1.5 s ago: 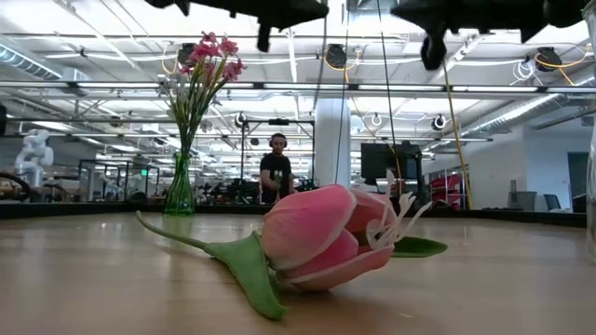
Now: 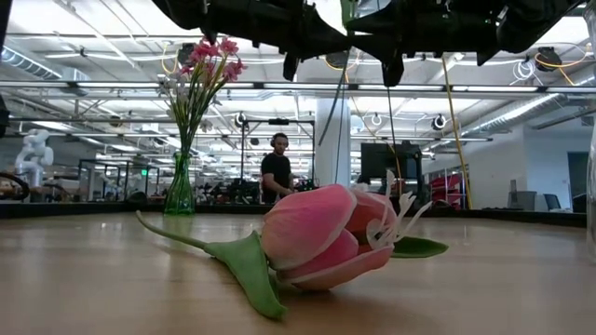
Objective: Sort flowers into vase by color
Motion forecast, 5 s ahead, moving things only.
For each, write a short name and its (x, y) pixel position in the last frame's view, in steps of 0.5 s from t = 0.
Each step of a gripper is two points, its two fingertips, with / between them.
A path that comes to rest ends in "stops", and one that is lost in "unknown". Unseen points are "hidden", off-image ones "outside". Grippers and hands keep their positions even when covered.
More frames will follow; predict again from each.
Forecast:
flower with long green stem: (344, 65) (392, 61) (441, 57) (490, 53) (520, 51) hidden hidden hidden hidden hidden hidden
robot's left gripper: (351, 44)/(351, 44) (351, 48)/(351, 47) (341, 30)/(343, 18) (331, 32)/(335, 19) (334, 18)/(338, 4) (321, 31)/(325, 18) (291, 2)/outside outside outside outside outside
robot's right gripper: (345, 28)/(343, 39) (345, 34)/(345, 36) (407, 41)/(407, 41) (481, 2)/(481, 2) outside outside outside outside outside outside outside

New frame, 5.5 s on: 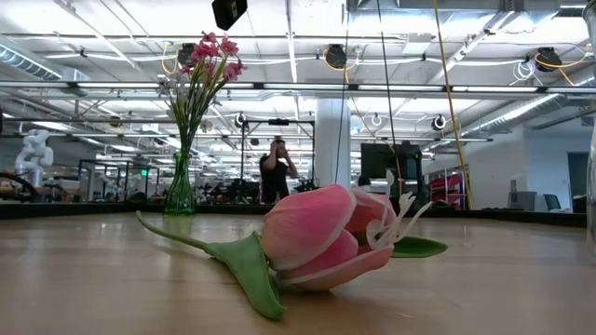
slender pink tulip: hidden hidden hidden hidden hidden hidden hidden hidden hidden (230, 32) (166, 43)
robot's left gripper: outside outside outside (275, 24)/(280, 10) (298, 146)/(307, 139) (304, 187)/(315, 183) (291, 211)/(303, 210) (302, 205)/(304, 205) (308, 78)/(309, 77) (244, 14)/(245, 14) (182, 10)/(182, 10)
robot's right gripper: outside outside outside outside (514, 132)/(514, 132) (489, 131)/(489, 131) (487, 131)/(487, 131) (462, 118)/(462, 118) (406, 34)/(406, 34) (348, 33)/(348, 33) (393, 64)/(393, 64)

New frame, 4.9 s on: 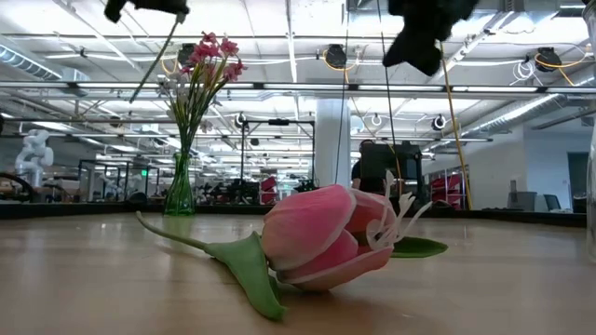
slender pink tulip: (168, 39) (162, 58) (177, 61) (171, 62) (172, 71) (176, 94) (178, 123) (176, 123) (173, 123) stops
robot's left gripper: (188, 12)/(188, 12) (175, 25)/(175, 25) (186, 28)/(187, 28) (174, 39)/(175, 39) (170, 41)/(170, 41) (182, 69)/(183, 68) (179, 98)/(179, 98) (177, 113)/(184, 112) (177, 102)/(186, 101) (159, 93)/(168, 92) (149, 121)/(156, 118)
robot's right gripper: (382, 65)/(382, 65) (438, 97)/(438, 97) (443, 112)/(443, 112) (437, 106)/(437, 106) (433, 110)/(433, 110) (432, 112)/(432, 112) stops

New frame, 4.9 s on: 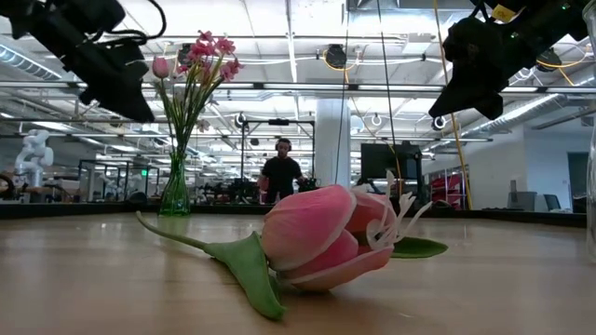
pink tulip with broad leaves: (303, 247) (303, 247) (303, 247) (303, 247) (303, 247) (300, 247) (282, 171) (256, 45) (212, 43) (185, 46) (183, 58)
robot's left gripper: (145, 121)/(153, 120) (162, 113)/(165, 107) (165, 113)/(161, 107) (196, 105)/(184, 100) (236, 138)/(207, 137) (211, 249)/(169, 258) (229, 189)/(228, 189) (259, 46)/(259, 46) (204, 32)/(204, 32) (188, 39)/(188, 39) (190, 59)/(190, 59)
robot's right gripper: (429, 115)/(429, 115) (429, 115)/(429, 115) (429, 115)/(429, 115) (441, 125)/(441, 125) (452, 132)/(452, 132) (453, 131)/(453, 131) (454, 131)/(454, 131) (454, 132)/(454, 132) (454, 132)/(454, 132) (446, 130)/(446, 130) (444, 131)/(444, 131)

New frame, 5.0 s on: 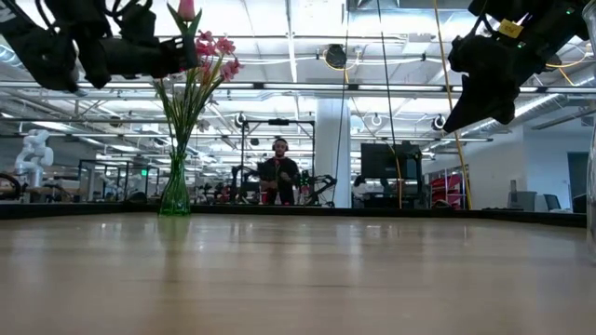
pink tulip with broad leaves: (183, 58) (187, 81) (174, 107) (176, 116) (183, 116) stops
slender pink tulip: (169, 123) (169, 123) (159, 128) stops
green glass vase with flowers: (176, 184) (176, 184) (162, 184) (164, 184) stops
robot's left gripper: (190, 59)/(190, 59) (190, 82)/(190, 82) (175, 110)/(175, 110) (176, 122)/(177, 122) (178, 118)/(186, 116) (174, 105)/(183, 106) (163, 110)/(172, 110) (141, 112)/(154, 104) (102, 130)/(113, 125) outside outside

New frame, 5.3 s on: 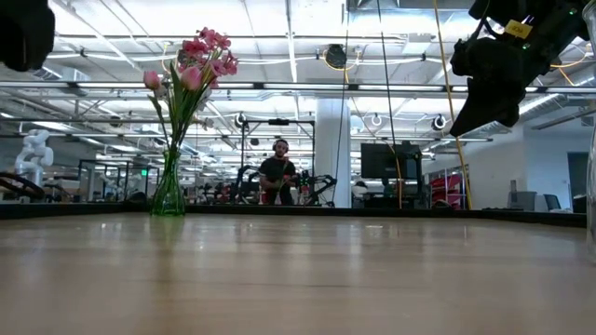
red flower sprig: hidden hidden hidden hidden hidden hidden hidden (275, 100) (340, 64) (343, 33) (338, 33)
robot's left gripper: outside outside outside outside outside outside (187, 100)/(187, 99) (301, 117)/(302, 116) (370, 74)/(370, 73) (367, 48)/(368, 47) (362, 51)/(363, 50)
robot's right gripper: (451, 135)/(451, 135) (451, 135)/(451, 135) (451, 135)/(451, 135) (451, 135)/(451, 135) (451, 135)/(451, 135) (467, 145)/(467, 145) (448, 121)/(448, 121) (440, 123)/(440, 123) (433, 72)/(433, 72) (403, 53)/(400, 51) (374, 59)/(370, 50)

